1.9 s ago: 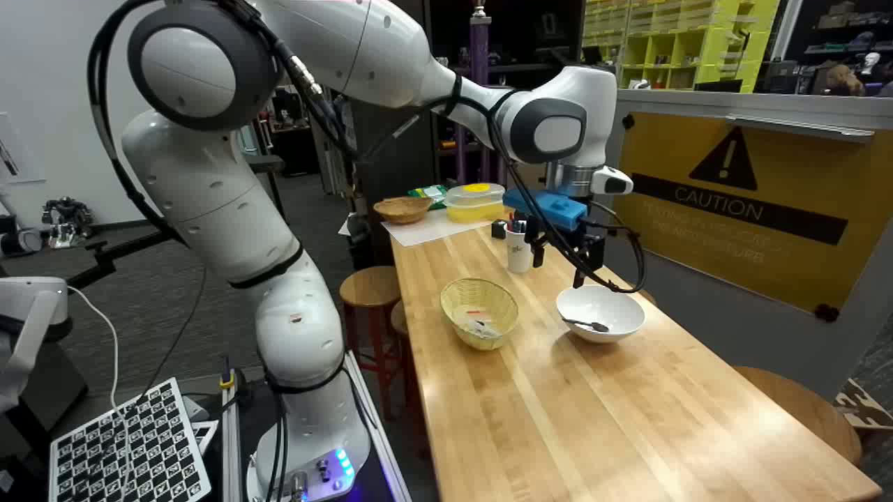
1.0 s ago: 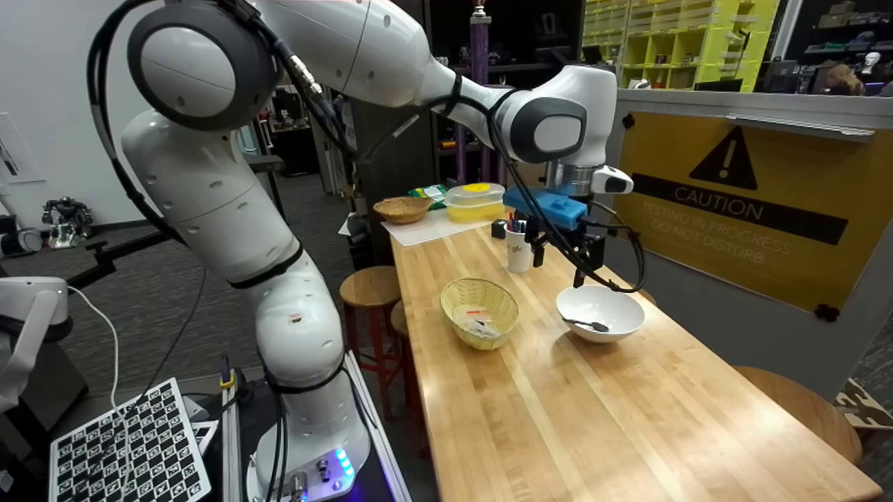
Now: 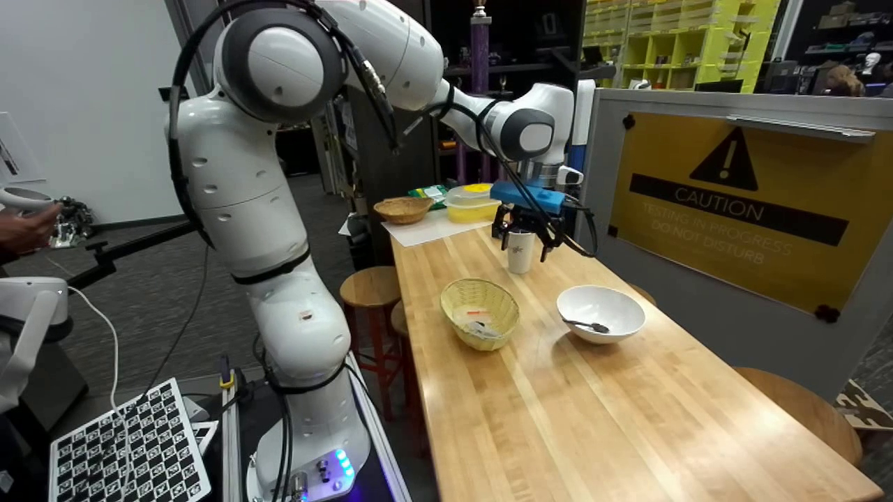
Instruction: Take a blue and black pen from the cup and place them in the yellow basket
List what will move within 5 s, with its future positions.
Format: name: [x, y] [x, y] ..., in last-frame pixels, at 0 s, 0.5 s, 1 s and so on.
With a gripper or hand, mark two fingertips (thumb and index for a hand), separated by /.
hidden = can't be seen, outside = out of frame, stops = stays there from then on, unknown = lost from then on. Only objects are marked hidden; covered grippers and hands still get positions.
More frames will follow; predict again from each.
operator's hand: [25, 204]/[60, 208] outside [3, 245]/[28, 259] [4, 242]/[30, 255] [6, 238]/[32, 251] [10, 236]/[38, 249] [27, 237]/[59, 252] [37, 238]/[71, 255] [32, 235]/[66, 255] [23, 229]/[57, 248] [14, 220]/[49, 238]
gripper: [542, 260]/[507, 250] [544, 250]/[509, 242] [552, 249]/[515, 242] [551, 225]/[515, 222] [545, 222]/[511, 220] [540, 223]/[510, 222] [542, 224]/[511, 222] [538, 228]/[507, 226] [528, 230]/[515, 229] [528, 227]/[521, 226] [528, 223]/[522, 222]

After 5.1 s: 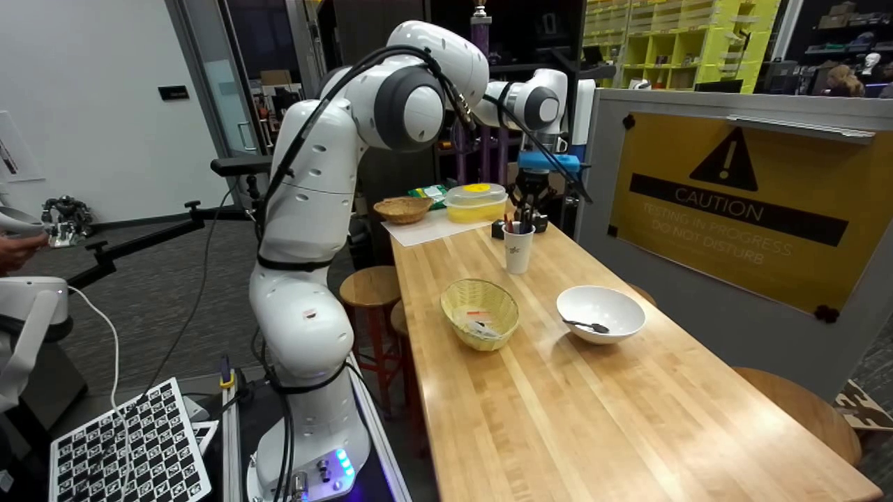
blue pen: [522, 230] [522, 220] [519, 213] [513, 217] [507, 221] [500, 226] [494, 243] [487, 260] [482, 288] [482, 323] [491, 321]
black pen: [527, 227] [527, 217] [525, 211] [518, 214] [512, 217] [506, 221] [500, 238] [493, 255] [491, 283] [492, 318] [490, 315]
gripper: [528, 222]/[522, 221] [527, 215]/[521, 214] [526, 203]/[520, 202] [522, 199]/[515, 198] [516, 203]/[509, 203] [510, 208]/[503, 208] [505, 219]/[497, 218] [499, 245]/[491, 243] [486, 266]/[479, 263] [491, 280]/[470, 271] [507, 275]/[471, 261]

